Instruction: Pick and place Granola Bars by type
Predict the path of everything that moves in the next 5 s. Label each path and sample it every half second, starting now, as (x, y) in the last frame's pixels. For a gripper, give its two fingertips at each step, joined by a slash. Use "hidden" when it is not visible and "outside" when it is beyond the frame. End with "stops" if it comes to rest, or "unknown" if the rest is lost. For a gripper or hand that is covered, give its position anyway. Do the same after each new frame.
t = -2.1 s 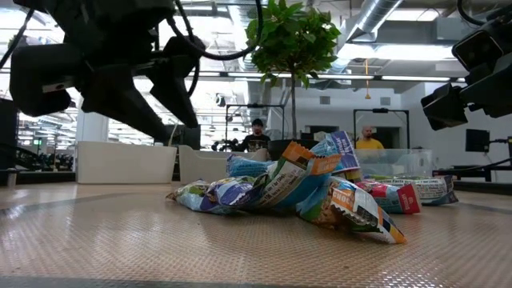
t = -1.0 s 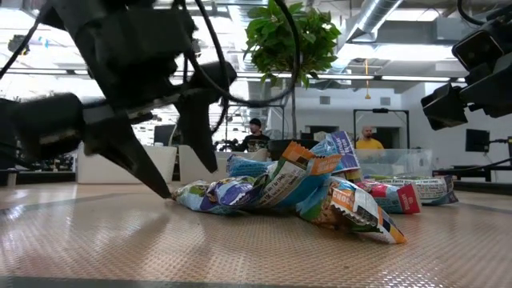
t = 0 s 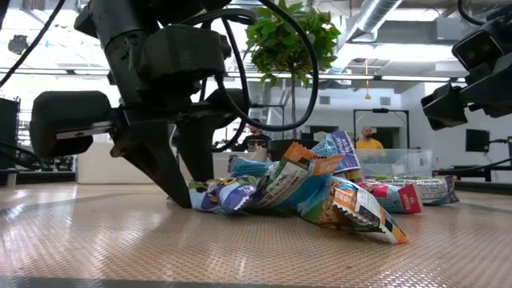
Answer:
purple granola bar: (218, 195) (219, 195) (291, 118) (311, 77) (313, 74) (321, 68) (322, 69) (323, 75) (328, 92) (348, 116) (379, 144)
orange and blue granola bar: (291, 181) (294, 181) (284, 182) (282, 190) stops
robot's left gripper: (192, 207)/(171, 215) (205, 202)/(201, 203) (279, 122)/(279, 122) (305, 77)/(306, 77) (308, 74)/(310, 74) (313, 66)/(315, 67) (312, 65)/(313, 66) (313, 64)/(314, 64) (303, 76)/(312, 81) (286, 83)/(298, 94) (277, 91)/(288, 103)
robot's right gripper: (459, 102)/(426, 115) (459, 102)/(426, 115) (459, 101)/(426, 114) (421, 51)/(404, 81) (386, 51)/(381, 76) (356, 47)/(355, 71) (328, 54)/(330, 77) (326, 66)/(326, 70) (329, 80)/(330, 84) (349, 126)/(351, 127) (372, 140)/(375, 141)

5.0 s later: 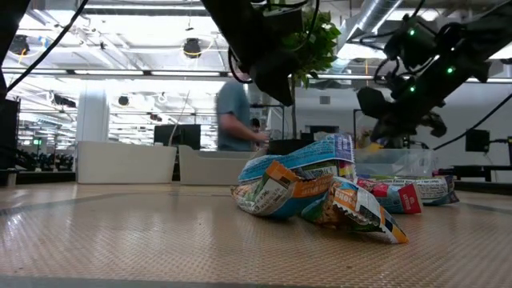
purple granola bar: (379, 144) (382, 160) (382, 173) stops
white and purple granola bar: (414, 190) (414, 190) (414, 190) (414, 190) (415, 190) (416, 189) (412, 184) (400, 172) (389, 159) (381, 157) (379, 170)
robot's left gripper: (277, 91)/(288, 103) (284, 97)/(294, 106) (283, 102)/(289, 111) (234, 88)/(238, 87) (210, 90)/(213, 84) (208, 92)/(211, 86) (208, 92)/(210, 86) (206, 95)/(208, 90) (203, 99)/(205, 94) stops
robot's right gripper: (372, 140)/(375, 141) (374, 143)/(384, 145) (344, 125)/(358, 133) (375, 112)/(382, 124) (394, 171)/(396, 175) (398, 206)/(399, 204) (375, 182)/(376, 182) (348, 115)/(350, 115) (372, 133)/(374, 132) (381, 154)/(384, 151) (361, 150)/(372, 147)

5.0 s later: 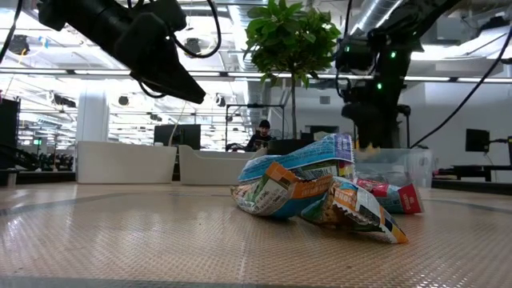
red and teal granola bar: (382, 196) (382, 196) (382, 196) (382, 196) (382, 196) (382, 196) (381, 195) (382, 195) (383, 199) (382, 198) (367, 179)
robot's left gripper: (202, 100)/(204, 96) (203, 100)/(203, 95) (202, 101)/(202, 96) (174, 104)/(171, 102) (159, 101)/(153, 99) (150, 114)/(144, 117) (148, 116)/(140, 119) stops
robot's right gripper: (361, 150)/(372, 147) (339, 103)/(349, 111) (358, 113)/(363, 124) (369, 134)/(373, 145) (356, 142)/(352, 145) (370, 145)/(365, 153) (392, 194)/(387, 202) (376, 179)/(377, 191) (376, 183)/(379, 194) (375, 208)/(377, 216) (377, 213)/(378, 214)

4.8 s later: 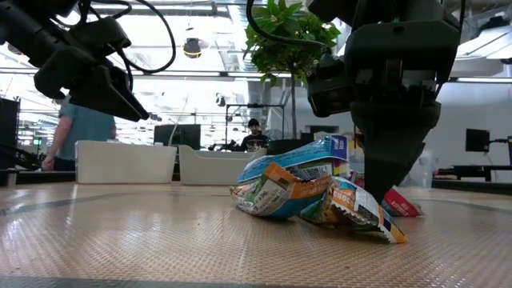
red and teal granola bar: (381, 197) (347, 152) (313, 116) (282, 118) (251, 119) (231, 122) (227, 128) (225, 140) (223, 162) stops
robot's left gripper: (148, 116)/(140, 118) (149, 115)/(142, 118) (170, 63)/(175, 65) (162, 24)/(174, 6) (170, 54)/(182, 40) (174, 65)/(183, 57) (174, 63)/(182, 58) (173, 63)/(182, 58) (175, 63)/(183, 57) (172, 70)/(175, 63) (169, 73)/(171, 66)
robot's right gripper: (375, 211)/(376, 213) (371, 188)/(373, 188) (300, 108)/(302, 109) (269, 78)/(270, 78) (250, 102)/(251, 103) (215, 123)/(218, 124) (215, 130)/(218, 130) (217, 133)/(227, 133) (200, 100)/(215, 104) (262, 62)/(273, 77) (292, 78)/(309, 96)

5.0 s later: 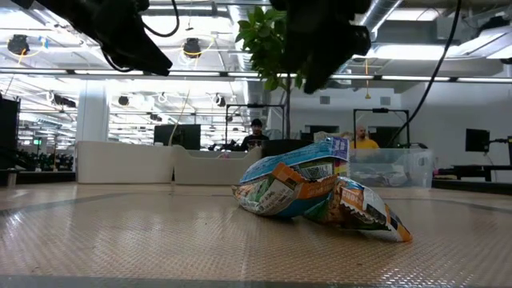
blue granola bar with purple end: (296, 163) (296, 163) (300, 175) (300, 175) (299, 176) (300, 156) (318, 116) (349, 113) (361, 136) (372, 159) (375, 166)
robot's right gripper: (292, 78)/(309, 96) (291, 137)/(308, 146) (297, 175)/(312, 176) (300, 178)/(307, 176) (304, 185)/(306, 184) (293, 165)/(293, 165) (327, 104)/(327, 104) (379, 107)/(379, 107) (380, 126)/(381, 126) (375, 136)/(380, 133) (365, 136)/(376, 128)

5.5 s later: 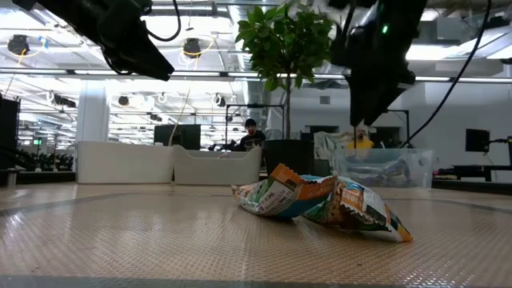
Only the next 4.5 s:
red and white granola bar: hidden hidden hidden (312, 185) (271, 144) (230, 103) (214, 87) (216, 103) (221, 137) (224, 158)
orange chocolate chip granola bar: (355, 209) (355, 209) (355, 196) (357, 152) (364, 178) (371, 203) (373, 208) stops
robot's right gripper: (354, 126)/(366, 126) (338, 126)/(350, 136) (321, 179)/(329, 183) (322, 202)/(328, 203) (320, 198)/(321, 198) (252, 118)/(252, 118) (222, 91)/(223, 92) (228, 112)/(229, 112) (225, 139)/(227, 139) (217, 138)/(230, 139)

